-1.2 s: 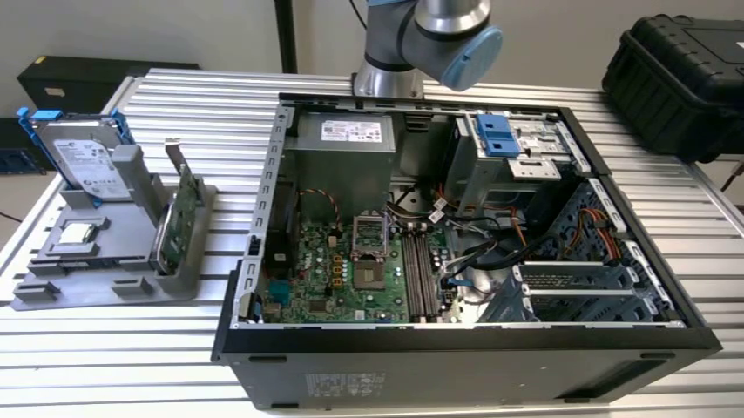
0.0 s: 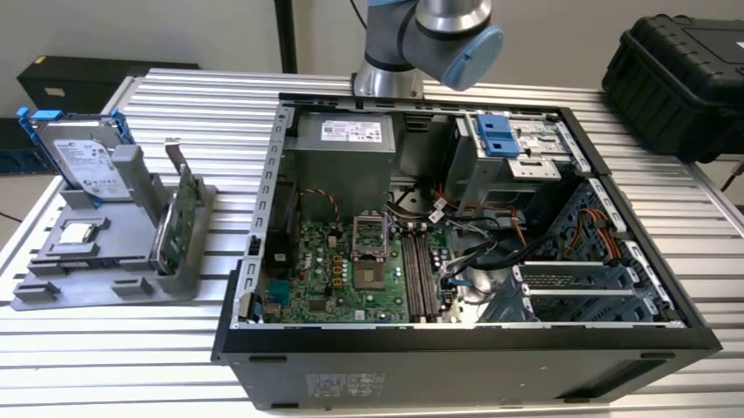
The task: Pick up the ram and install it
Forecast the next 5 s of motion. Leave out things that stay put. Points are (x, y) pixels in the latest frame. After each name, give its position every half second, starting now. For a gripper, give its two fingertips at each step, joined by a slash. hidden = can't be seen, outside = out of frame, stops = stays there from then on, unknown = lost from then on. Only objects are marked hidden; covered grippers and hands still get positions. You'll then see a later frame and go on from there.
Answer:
RAM stick: (21, 161) (23, 162) (26, 162) (28, 162) (30, 163) (33, 163) (36, 163) (38, 164) (40, 164) (43, 164) (46, 164)
gripper: outside outside outside outside outside outside (4, 163)/(4, 163) (7, 163)/(7, 163) (12, 164)/(12, 164) (18, 164)/(18, 164) (26, 164)/(26, 164)

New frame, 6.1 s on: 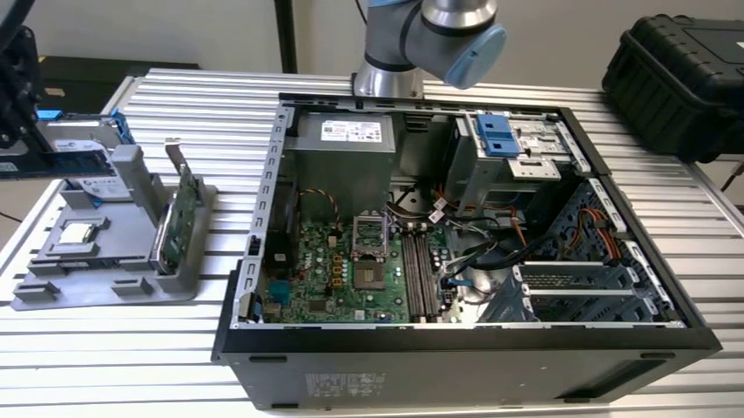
RAM stick: (53, 165) (55, 165) (57, 165) (59, 165) (61, 165) (63, 166) (65, 166) (67, 166) stops
gripper: (40, 164)/(40, 164) (45, 164)/(45, 164) (50, 164)/(50, 164) (54, 165)/(54, 165) (58, 165)/(58, 165) (62, 165)/(62, 165) (66, 165)/(66, 165) (69, 165)/(69, 165) (73, 165)/(73, 165) (77, 166)/(77, 166) (81, 166)/(81, 166)

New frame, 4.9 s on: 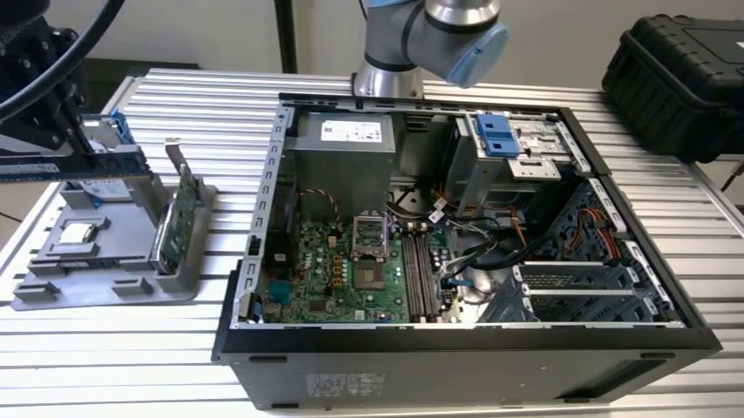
RAM stick: (73, 167) (75, 167) (76, 167) (78, 167) (79, 167) (80, 167) (82, 167) (84, 167) (86, 167) stops
gripper: (80, 166)/(80, 166) (85, 166)/(85, 166) (88, 166)/(88, 166) (91, 166)/(91, 166) (92, 166)/(92, 166) (94, 166)/(94, 166) (96, 166)/(96, 166) (98, 166)/(98, 166) (100, 166)/(100, 166) stops

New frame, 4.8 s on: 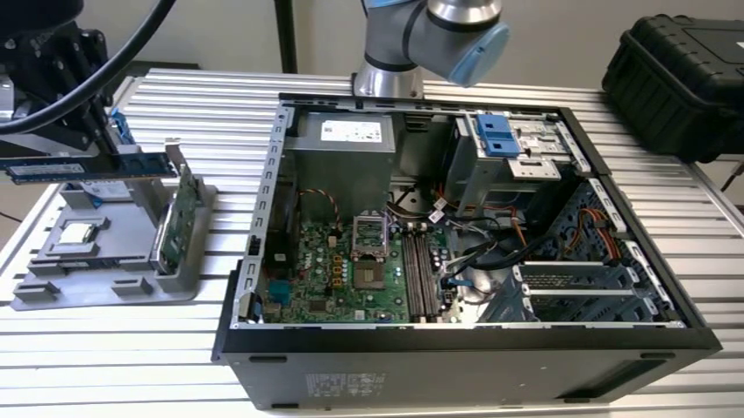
RAM stick: (91, 167) (93, 167) (97, 167) (102, 167) (108, 168) (115, 168) (121, 168) (127, 168) (132, 168) (137, 168) (142, 168)
gripper: (105, 166)/(105, 166) (107, 166)/(107, 166) (111, 166)/(111, 166) (117, 166)/(117, 166) (124, 167)/(124, 167) (131, 167)/(131, 167) (138, 167)/(138, 167) (143, 167)/(143, 167) (149, 167)/(149, 167) (154, 167)/(154, 167) (159, 167)/(159, 167)

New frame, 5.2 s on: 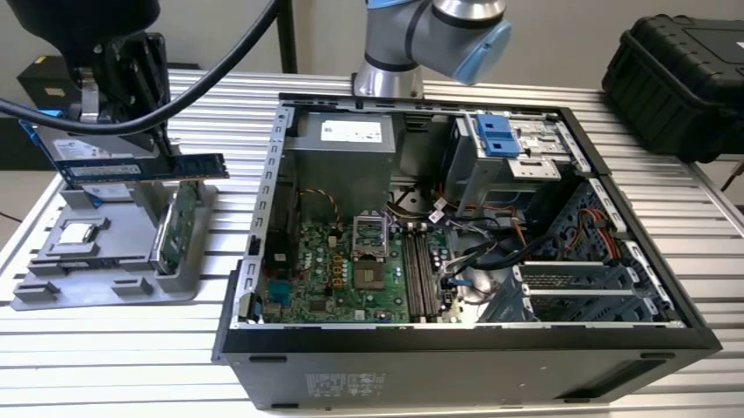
RAM stick: (144, 168) (149, 168) (154, 168) (159, 168) (166, 168) (172, 168) (179, 168) (184, 168) (189, 168) (194, 168) (200, 168)
gripper: (161, 167)/(161, 167) (166, 167)/(166, 167) (171, 168)/(171, 168) (176, 168)/(176, 168) (183, 168)/(183, 168) (189, 168)/(189, 168) (196, 168)/(196, 168) (202, 168)/(202, 168) (207, 168)/(207, 168) (212, 168)/(212, 168) (217, 169)/(217, 169)

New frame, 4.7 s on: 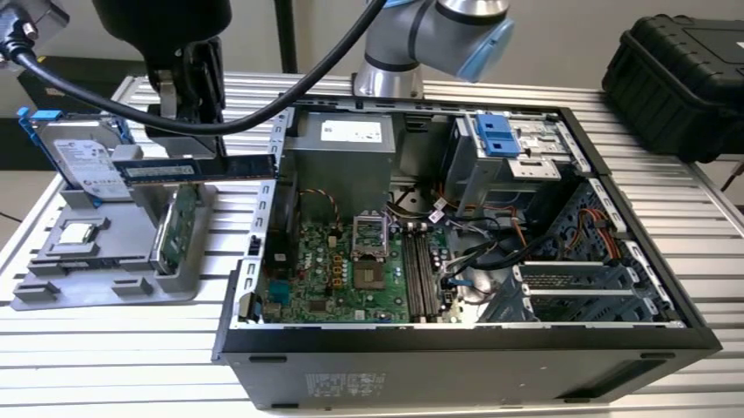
RAM stick: (196, 168) (202, 168) (207, 168) (211, 169) (214, 169) (218, 169) (223, 170) (227, 170) (232, 170) (239, 170) (246, 170)
gripper: (214, 168)/(214, 168) (218, 169)/(218, 169) (223, 169)/(223, 169) (228, 169)/(228, 169) (232, 169)/(232, 169) (236, 169)/(236, 169) (241, 169)/(241, 169) (245, 169)/(245, 169) (249, 169)/(249, 169) (255, 169)/(255, 169) (262, 169)/(262, 169)

